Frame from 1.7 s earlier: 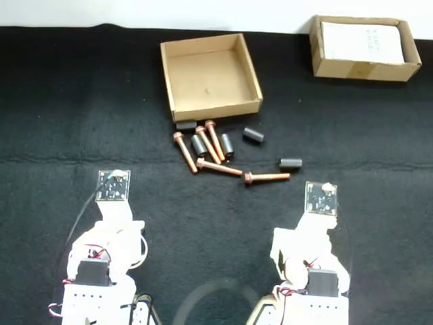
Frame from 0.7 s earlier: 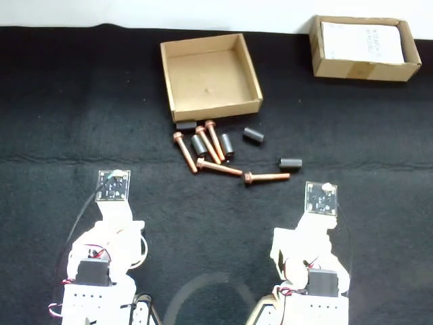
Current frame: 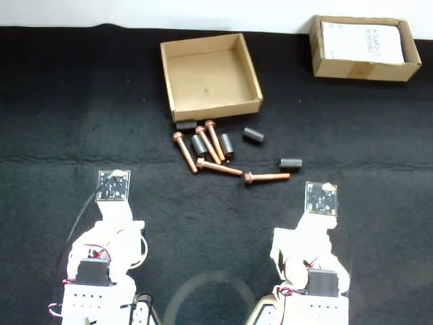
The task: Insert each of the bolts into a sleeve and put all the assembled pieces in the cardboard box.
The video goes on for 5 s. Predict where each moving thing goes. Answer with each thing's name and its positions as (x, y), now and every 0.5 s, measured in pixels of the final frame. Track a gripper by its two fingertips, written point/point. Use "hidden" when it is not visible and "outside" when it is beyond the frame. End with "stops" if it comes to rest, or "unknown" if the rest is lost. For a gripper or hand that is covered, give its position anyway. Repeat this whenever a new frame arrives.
left gripper: (122, 227)/(127, 227) (122, 227)/(127, 227) (122, 227)/(127, 227) (113, 224)/(118, 223) (90, 217)/(96, 216) (91, 202)/(97, 201) (122, 178)/(127, 176) (134, 166)/(140, 164) (147, 155)/(152, 153) (155, 147)/(160, 145) (155, 144)/(160, 142)
right gripper: (292, 234)/(298, 234) (292, 234)/(298, 234) (292, 234)/(298, 234) (288, 223)/(294, 224) (286, 214)/(292, 214) (297, 215)/(303, 215) (309, 209)/(315, 209) (300, 196)/(307, 193) (291, 182)/(299, 177) (287, 174)/(294, 165) (288, 174)/(293, 158)

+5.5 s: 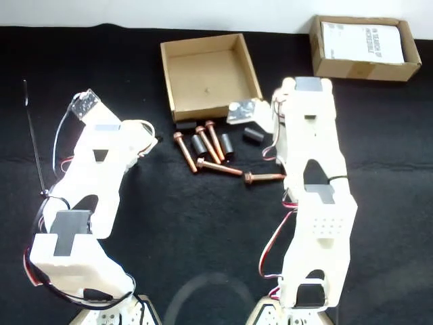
copper bolt: (267, 177) (267, 177) (267, 177) (266, 172) (266, 165) stops
left gripper: (156, 142)/(160, 139) (156, 142)/(160, 139) (156, 142)/(160, 139) (156, 142)/(160, 139) (156, 142)/(160, 139) (156, 142)/(160, 139) (156, 142)/(160, 139) (158, 143)/(163, 140) (161, 144)/(166, 142) (169, 145)/(174, 142) (208, 150)/(217, 147)
right gripper: (289, 173)/(293, 152) (289, 175)/(293, 152) (289, 176)/(292, 153) (286, 171)/(291, 151) (292, 166)/(295, 149) (293, 164)/(296, 151) (293, 160)/(295, 149) (295, 139)/(299, 129) (303, 107)/(311, 99) (334, 86)/(346, 85) (384, 135)/(396, 137)

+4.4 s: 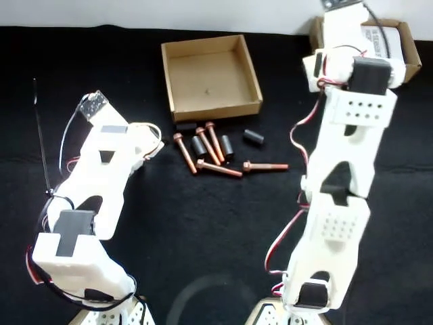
black cylindrical sleeve: hidden hidden hidden hidden hidden hidden hidden hidden hidden (309, 168) (302, 143)
copper bolt: (265, 167) (265, 167) (265, 167) (265, 167) hidden hidden (261, 175) (252, 181) (256, 179) (263, 131) (266, 85)
left gripper: (161, 144)/(166, 142) (200, 149)/(208, 146) (234, 156)/(246, 151) (246, 173)/(265, 159) (251, 187)/(282, 175) (252, 180)/(271, 172) (253, 172)/(259, 168) (248, 174)/(255, 173) (256, 169)/(262, 171) (260, 121)/(270, 125) (259, 82)/(273, 89)
right gripper: (323, 76)/(336, 74) (374, 125)/(386, 127) (407, 172)/(419, 175) (371, 197)/(383, 201) (352, 196)/(364, 199) (344, 196)/(357, 198) (337, 196)/(350, 198) (337, 196)/(350, 198) (313, 191)/(327, 191) (300, 167)/(317, 168) (290, 137)/(313, 142)

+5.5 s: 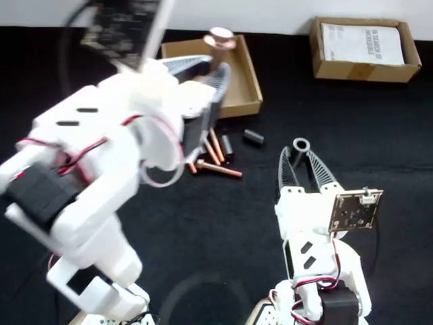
black cylindrical sleeve: (298, 153) (292, 154) (282, 155) (274, 159) (269, 165) (269, 165) (269, 165) (270, 165) (270, 165) (270, 161) (270, 145)
copper bolt: (216, 63) (155, 80) (138, 135) (174, 137) (239, 123) (268, 118) (285, 127) (280, 137) (275, 148) (271, 154) (270, 143)
left gripper: (210, 60)/(226, 65) (147, 80)/(167, 84) (130, 136)/(148, 139) (167, 135)/(184, 138) (233, 116)/(249, 120) (264, 111)/(277, 116) (281, 123)/(294, 129) (276, 132)/(297, 144) (270, 140)/(300, 159) (253, 147)/(290, 169) (195, 144)/(225, 157)
right gripper: (286, 148)/(309, 151) (279, 149)/(301, 152) (270, 151)/(292, 153) (262, 155)/(284, 157) (258, 162)/(278, 163) (258, 163)/(278, 164) (258, 163)/(278, 164) (258, 163)/(278, 164) (258, 164)/(278, 164) (258, 161)/(278, 162) (258, 146)/(278, 147)

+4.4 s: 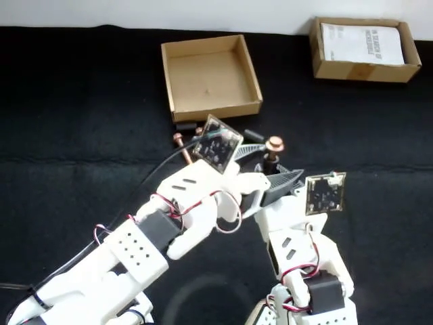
black cylindrical sleeve: (270, 165) (270, 148) (269, 132) (267, 111) hidden hidden hidden hidden hidden hidden (233, 95)
copper bolt: (271, 156) (270, 145) (269, 133) (266, 116) (244, 97) (237, 91) (235, 83) hidden hidden hidden (231, 93)
left gripper: (265, 147)/(303, 171) (207, 145)/(238, 159) (148, 143)/(173, 147) (110, 150)/(115, 150) (106, 158)/(110, 158) (104, 159)/(108, 159) (107, 165)/(111, 166) stops
right gripper: (258, 164)/(278, 165) (258, 149)/(278, 150) (258, 134)/(279, 135) (256, 116)/(276, 115) (237, 95)/(252, 91) (231, 91)/(244, 85) (229, 85)/(242, 79) (227, 94)/(243, 86) (232, 101)/(252, 91) (243, 117)/(260, 105) (250, 136)/(261, 120)

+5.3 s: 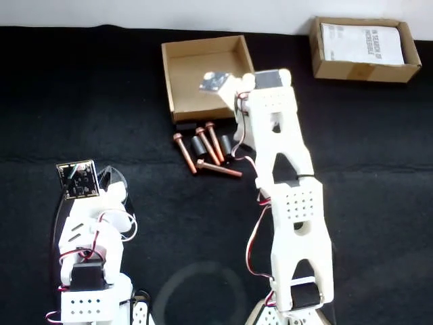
black cylindrical sleeve: hidden hidden hidden hidden hidden (301, 149) (316, 182) (325, 186) (331, 186) stops
left gripper: (108, 167)/(112, 167) (108, 167)/(112, 167) (108, 167)/(112, 167) (109, 170)/(114, 170) (111, 173)/(116, 173) (121, 190)/(127, 190) (147, 185)/(153, 184) (171, 177)/(181, 173) (189, 176)/(206, 168) (201, 173)/(219, 164) (203, 169)/(213, 162)
right gripper: (252, 143)/(260, 125) (252, 145)/(259, 129) (253, 143)/(258, 132) (268, 123)/(275, 111) (282, 102)/(291, 91) (299, 156)/(305, 143) (315, 189)/(319, 176) (324, 192)/(327, 179) (330, 193)/(333, 179) stops

